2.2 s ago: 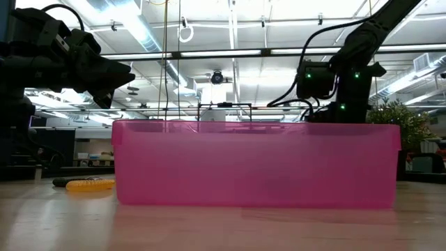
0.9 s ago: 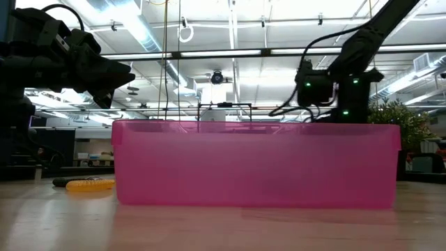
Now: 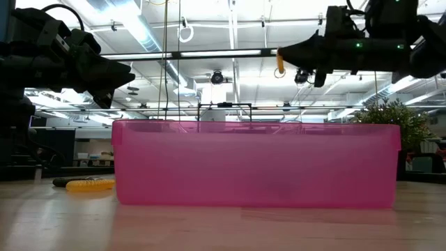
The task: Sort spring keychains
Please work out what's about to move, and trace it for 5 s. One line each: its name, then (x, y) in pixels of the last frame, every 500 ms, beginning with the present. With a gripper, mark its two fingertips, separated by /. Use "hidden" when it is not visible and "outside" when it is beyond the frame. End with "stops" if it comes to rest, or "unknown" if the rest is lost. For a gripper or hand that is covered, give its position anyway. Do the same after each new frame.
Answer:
robot's right gripper: (280, 54)/(280, 55) (277, 54)/(277, 54) (277, 52)/(277, 55) (277, 49)/(277, 56) (276, 49)/(277, 60) (265, 73)/(269, 84) (263, 79)/(267, 89) (263, 79)/(267, 89) (263, 78)/(266, 87) (265, 81)/(268, 88) (299, 65)/(294, 72)

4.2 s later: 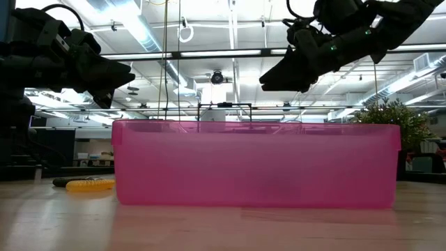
robot's left gripper: (133, 77)/(129, 70) (133, 76)/(129, 70) (133, 77)/(129, 70) (133, 77)/(129, 70) (133, 77)/(129, 70) (133, 77)/(129, 70) (133, 77)/(129, 70) (133, 77)/(129, 70) (134, 65)/(129, 58) (133, 37)/(128, 27) outside
robot's right gripper: (264, 80)/(266, 86) (273, 86)/(272, 92) (323, 42)/(316, 52) (365, 11)/(354, 25) (388, 5)/(374, 20) (381, 33)/(368, 44) (380, 67)/(366, 72) (376, 71)/(364, 75) stops

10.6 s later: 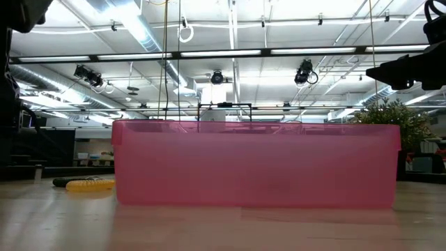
black spring keychain: hidden hidden hidden hidden hidden hidden (331, 50) (292, 57) (253, 65) hidden hidden
robot's left gripper: outside outside outside outside outside (242, 24)/(242, 22) (336, 18)/(337, 18) outside (233, 47)/(233, 47) (228, 57)/(235, 58) (205, 55)/(212, 55)

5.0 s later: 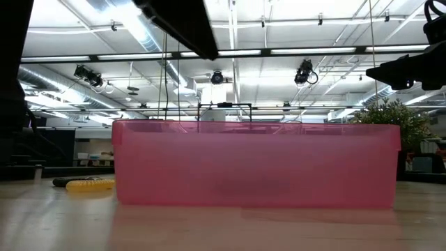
robot's left gripper: (205, 55)/(212, 55) (153, 37)/(158, 37) (138, 41)/(144, 41) (120, 87)/(124, 78) (107, 109)/(111, 95) (90, 142)/(95, 133) (69, 143)/(70, 133) (45, 141)/(45, 135) (55, 134)/(56, 129) (78, 136)/(79, 132) (94, 138)/(95, 137)

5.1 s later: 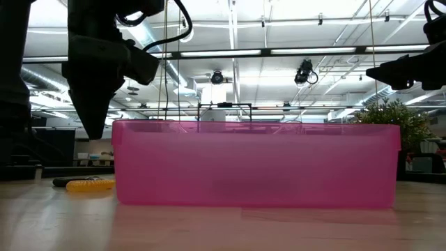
robot's left gripper: (95, 138)/(97, 137) (98, 139)/(101, 138) (94, 138)/(96, 139) (88, 142)/(90, 143) (88, 143)/(91, 145) (89, 143)/(91, 144) (89, 143)/(92, 144) (90, 143)/(91, 144) (85, 147)/(88, 149) stops

